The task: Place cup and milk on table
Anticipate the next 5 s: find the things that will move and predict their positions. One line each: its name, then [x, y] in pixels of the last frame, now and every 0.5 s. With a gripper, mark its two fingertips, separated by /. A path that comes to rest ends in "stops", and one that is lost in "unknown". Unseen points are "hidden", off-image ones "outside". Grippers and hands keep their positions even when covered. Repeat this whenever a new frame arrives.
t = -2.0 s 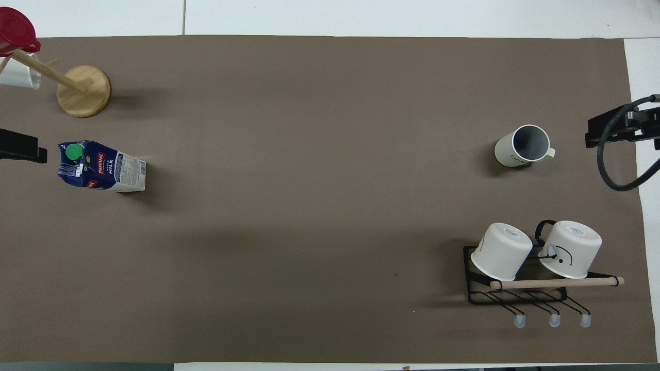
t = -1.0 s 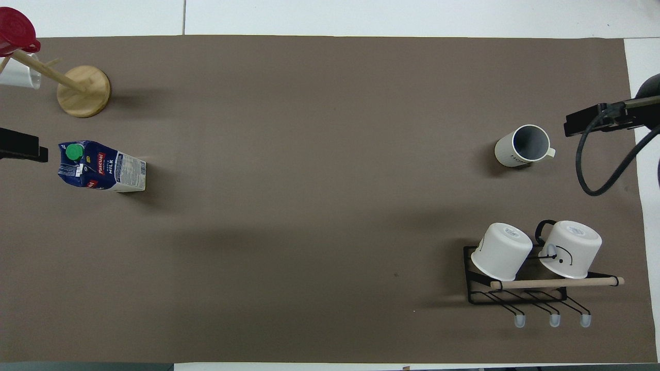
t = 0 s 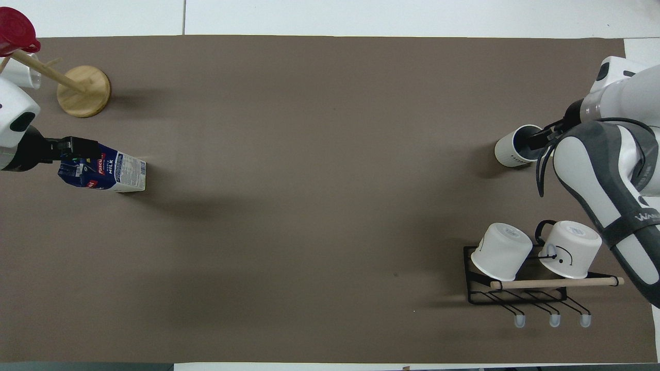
white cup with grey interior: [523, 145] [523, 145] [520, 143] [487, 139] [415, 144] [365, 155] [355, 163] stops
blue milk carton: [101, 167] [101, 167] [101, 167] [98, 165] [91, 161] [76, 156] [82, 152] [148, 154] [221, 158] [281, 159] [303, 156]
robot's left gripper: [95, 152]/[49, 156] [104, 156]/[61, 161] [103, 155]/[59, 160] [95, 156]/[73, 159] [87, 151]/[68, 153] [61, 144]/[40, 147] [56, 138]/[33, 140] [140, 139]/[117, 142] [230, 144]/[209, 149] [290, 145]/[271, 149] [307, 145]/[288, 149]
robot's right gripper: [566, 120]/[530, 139] [552, 128]/[522, 144] [533, 137]/[528, 139] [537, 127]/[536, 127] [446, 135]/[445, 135] [374, 163]/[372, 163] [373, 164]/[371, 163] [386, 162]/[365, 158] [484, 141]/[435, 133] [615, 146]/[557, 143] [653, 157]/[592, 149]

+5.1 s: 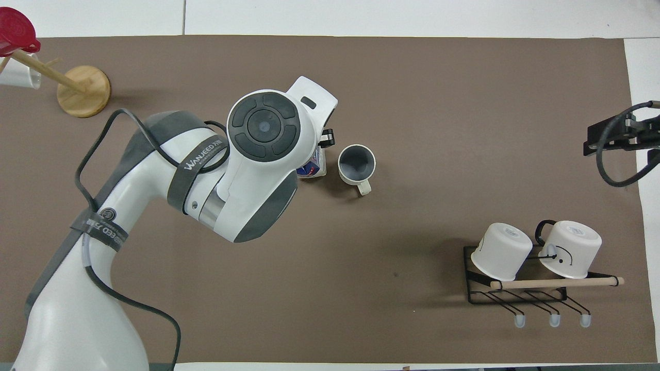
robot's left gripper: [308, 143]/[290, 146] [315, 142]/[294, 147] [328, 141]/[284, 150] [252, 138]/[202, 148] [150, 133]/[96, 138] [82, 126]/[24, 133] [49, 142]/outside [43, 147]/outside stops
robot's right gripper: [649, 157]/[589, 149] [637, 156]/[576, 149] [637, 166]/[576, 158] [638, 167]/[578, 160] [641, 168]/[581, 160] [641, 168]/[581, 160] [641, 168]/[581, 160] [637, 165]/[578, 161] [639, 157]/[580, 153] [642, 156]/[582, 151] [645, 156]/[585, 151]

